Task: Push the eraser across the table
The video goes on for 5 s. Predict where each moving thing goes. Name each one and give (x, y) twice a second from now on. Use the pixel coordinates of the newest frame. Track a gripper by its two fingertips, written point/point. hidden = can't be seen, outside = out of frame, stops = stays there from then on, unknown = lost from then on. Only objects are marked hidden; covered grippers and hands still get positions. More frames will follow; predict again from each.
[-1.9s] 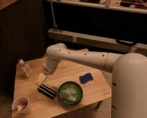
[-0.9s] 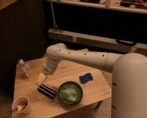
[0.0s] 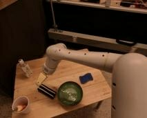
black and white striped eraser: (47, 91) (47, 91) (47, 91) (47, 91) (47, 91) (47, 91) (48, 88) stops
robot's right gripper: (38, 84)/(49, 74) (37, 88)/(46, 77) (38, 95)/(42, 91) (41, 98)/(41, 97) (42, 100)/(43, 100) (42, 97)/(43, 96) (44, 94)/(44, 93) stops

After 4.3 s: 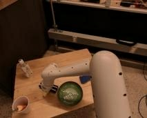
black and white striped eraser: (48, 88) (48, 88) (49, 87) (49, 87) (49, 87) (49, 87) (49, 87) (50, 83) (51, 80) (50, 78) (50, 76)
robot's right gripper: (44, 94)/(45, 93) (44, 94)/(45, 93) (44, 94)/(45, 93) (44, 93)/(45, 92) (43, 92)/(44, 91) (44, 93)/(44, 92) (46, 92)/(46, 91) (48, 88)/(49, 87) (49, 85)/(49, 84) (49, 84)/(50, 84) (49, 81)/(50, 80)

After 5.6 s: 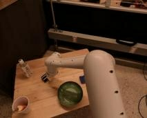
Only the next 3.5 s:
black and white striped eraser: (50, 75) (49, 74) (48, 72) (47, 71) (47, 70) (46, 70) (45, 69) (44, 68)
robot's right gripper: (49, 79)/(50, 78) (49, 78)/(50, 78) (48, 76)/(49, 75) (48, 75)/(48, 74) (48, 74)/(48, 74) (47, 74)/(48, 73) (47, 73)/(47, 72) (42, 69)/(42, 69)

